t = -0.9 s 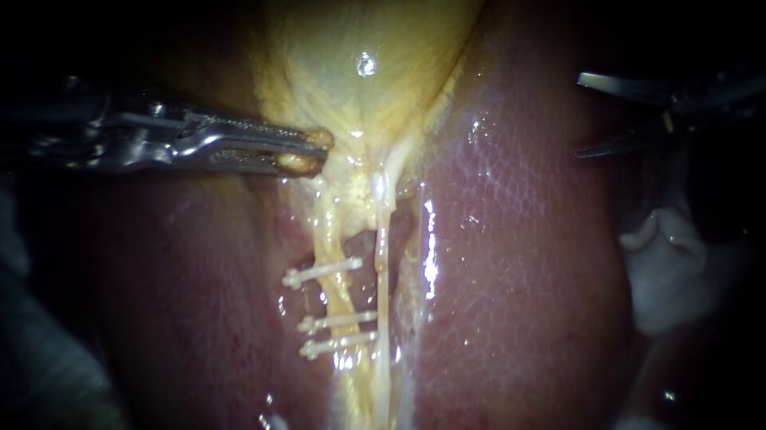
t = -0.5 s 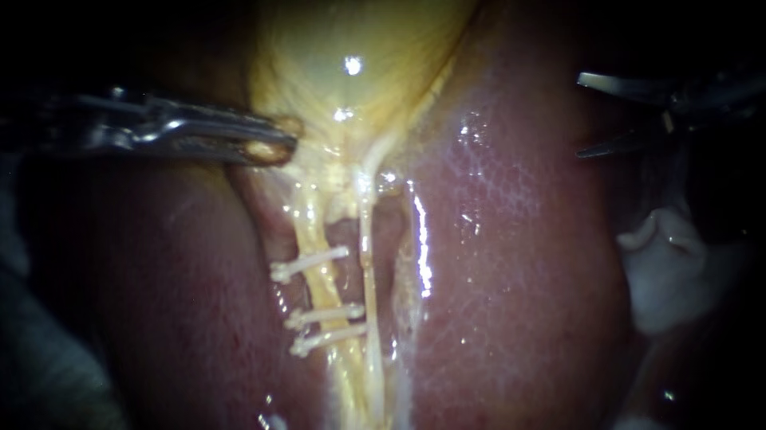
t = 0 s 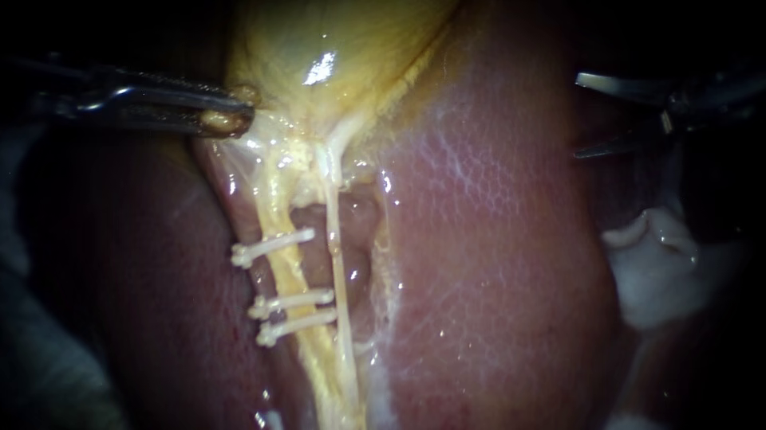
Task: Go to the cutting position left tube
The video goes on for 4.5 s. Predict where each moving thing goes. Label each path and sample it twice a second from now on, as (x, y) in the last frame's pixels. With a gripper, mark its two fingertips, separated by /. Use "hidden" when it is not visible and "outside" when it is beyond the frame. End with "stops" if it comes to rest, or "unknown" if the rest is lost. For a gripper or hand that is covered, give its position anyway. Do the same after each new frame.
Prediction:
right gripper: (577, 79)/(572, 155) (543, 90)/(540, 168) (464, 140)/(459, 218) (377, 205)/(373, 278) (318, 251)/(316, 320) (313, 256)/(311, 317) (306, 258)/(304, 316) (272, 264)/(273, 321) (231, 269)/(236, 325) (207, 272)/(214, 328)

